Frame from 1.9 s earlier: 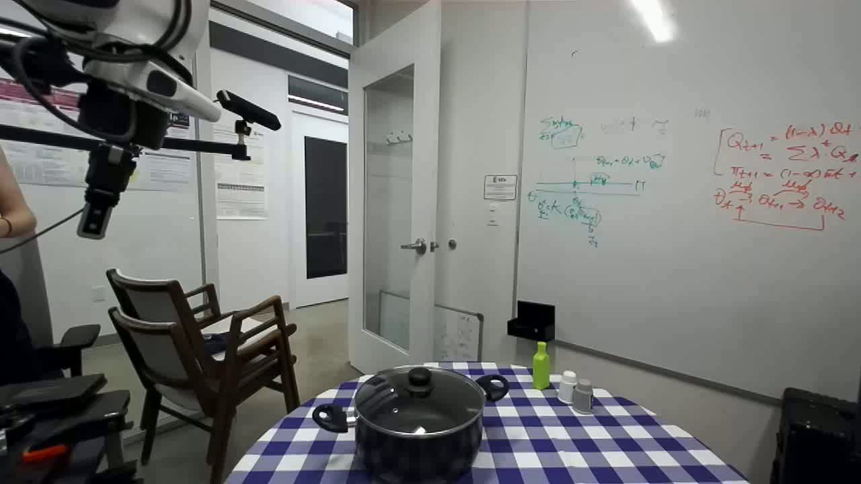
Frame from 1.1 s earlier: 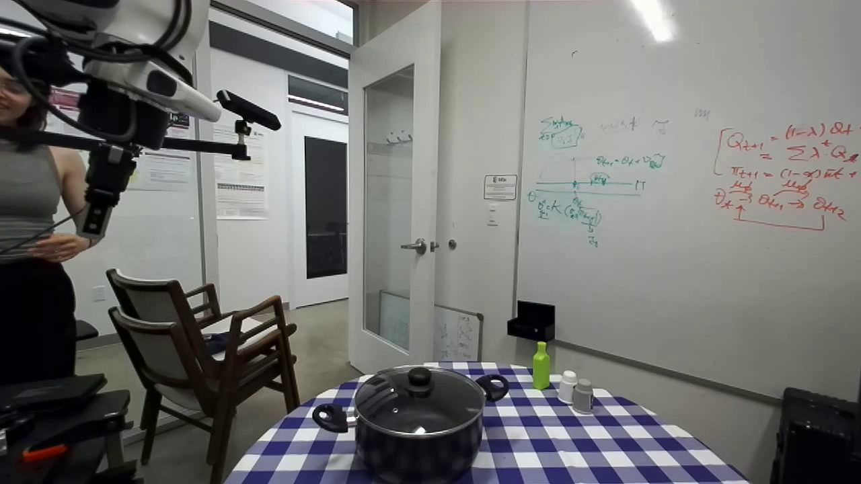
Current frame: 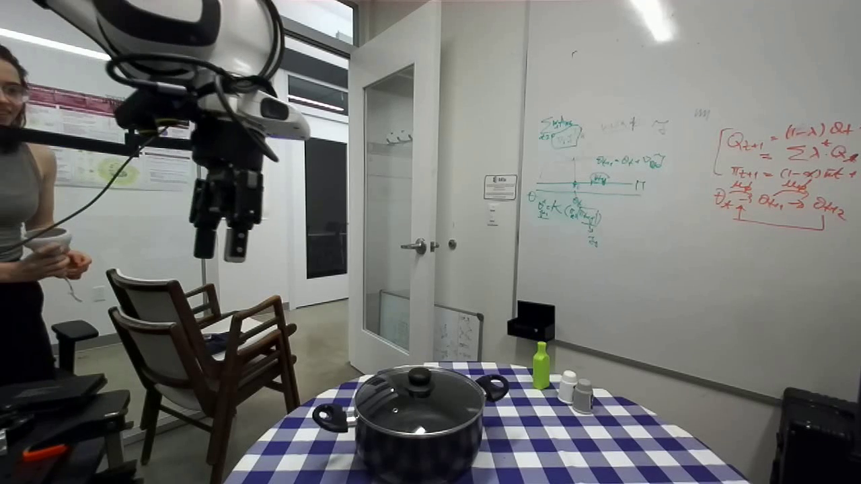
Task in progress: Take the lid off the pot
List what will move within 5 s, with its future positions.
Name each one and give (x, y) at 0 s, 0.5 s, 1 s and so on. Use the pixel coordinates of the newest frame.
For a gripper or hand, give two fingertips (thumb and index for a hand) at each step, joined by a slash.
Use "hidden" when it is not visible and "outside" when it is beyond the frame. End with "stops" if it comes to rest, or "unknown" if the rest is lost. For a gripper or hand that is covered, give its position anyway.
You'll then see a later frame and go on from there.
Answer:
hand on the left: (56, 247)/(69, 258) (99, 286)/(110, 296) (93, 324)/(105, 333) (102, 324)/(114, 333) (96, 326)/(108, 336) (93, 329)/(104, 337) stops
hand on the right: (70, 255)/(65, 273) (70, 327)/(61, 342) (78, 359)/(71, 371) (63, 365)/(59, 377) stops
gripper: (232, 261)/(203, 259) (331, 283)/(298, 274) (389, 331)/(357, 314) (414, 374)/(382, 353) (434, 374)/(401, 356) (432, 383)/(400, 366) (433, 386)/(401, 371) stops

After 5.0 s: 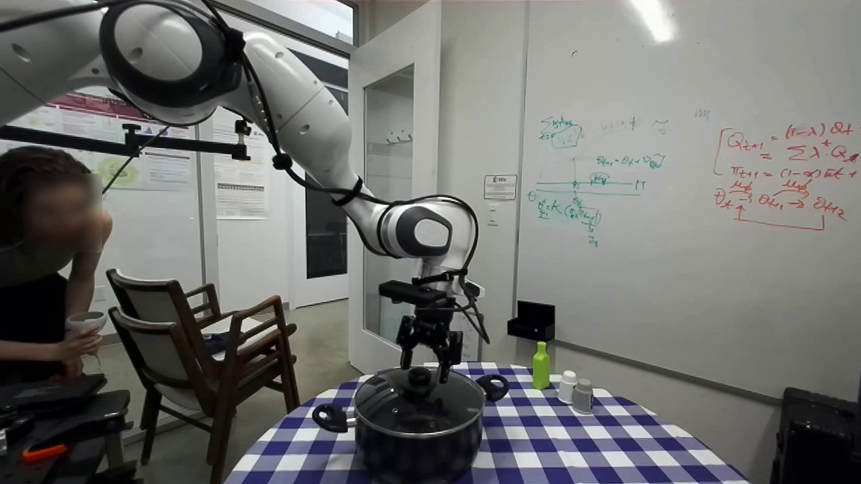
glass pot lid with black knob: (420, 401) (419, 400) (419, 400) (417, 391) (405, 356) (388, 351) (386, 413) (393, 457) (401, 476) hidden hidden
hand on the left: (91, 331)/(102, 339) (87, 315)/(99, 324) (83, 300)/(95, 309) (78, 279)/(91, 289) (64, 254)/(78, 266) (37, 282)/(52, 295) (30, 333)/(46, 345) (26, 368)/(42, 376) (24, 382)/(40, 389) outside outside
hand on the right: (65, 366)/(63, 378) (63, 362)/(59, 373) (61, 358)/(55, 369) (59, 350)/(51, 361) (53, 334)/(46, 346) (40, 340)/(34, 353) (43, 359)/(40, 373) (41, 370)/(42, 382) (37, 373)/(41, 384) stops
gripper: (439, 386)/(407, 372) (435, 390)/(403, 375) (426, 387)/(409, 379) (424, 383)/(406, 375) (415, 332)/(397, 328) (391, 326)/(375, 320) (384, 380)/(370, 365) (393, 474)/(379, 447) outside outside outside

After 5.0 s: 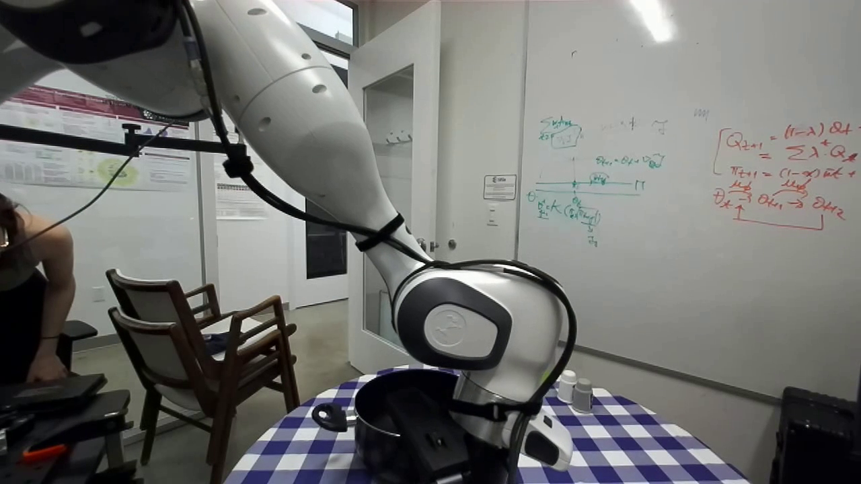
hand on the left: outside outside outside outside outside (13, 201)/(24, 212) (50, 204)/(70, 214) (43, 209)/(62, 218) (35, 214)/(54, 223) (28, 218)/(45, 226) (20, 216)/(35, 224)
hand on the right: (31, 374)/(36, 384) (32, 374)/(37, 384) (34, 371)/(39, 382) (45, 354)/(51, 365) (55, 338)/(62, 350) (59, 335)/(63, 346) (71, 331)/(74, 342) (77, 332)/(81, 344) (84, 334)/(89, 346) (90, 320)/(95, 332) (98, 245)/(93, 252)
gripper: outside outside outside outside (387, 450)/(370, 412) (353, 327)/(333, 312) (354, 229)/(331, 229) (361, 213)/(334, 215) stops

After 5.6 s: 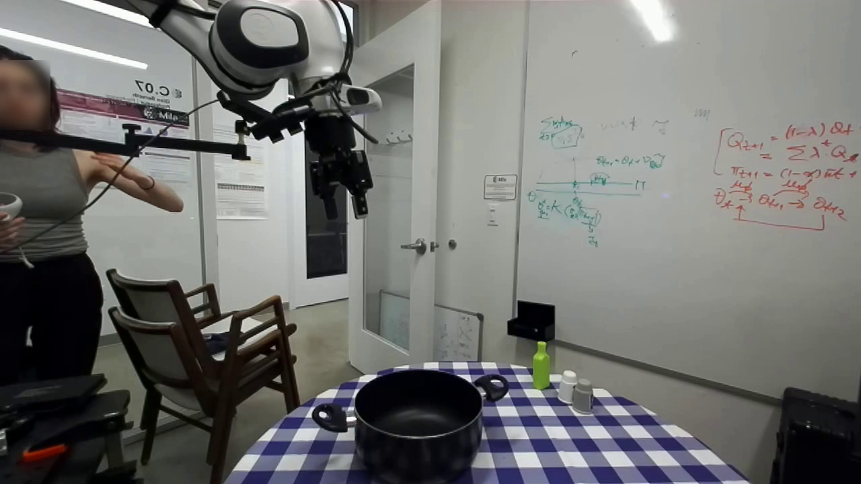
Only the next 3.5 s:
hand on the right: (106, 156)/(90, 156) (80, 164)/(69, 175) (57, 167)/(43, 174) (64, 138)/(54, 127) (109, 124)/(116, 110) (109, 245)/(112, 253) (78, 196)/(66, 204) outside

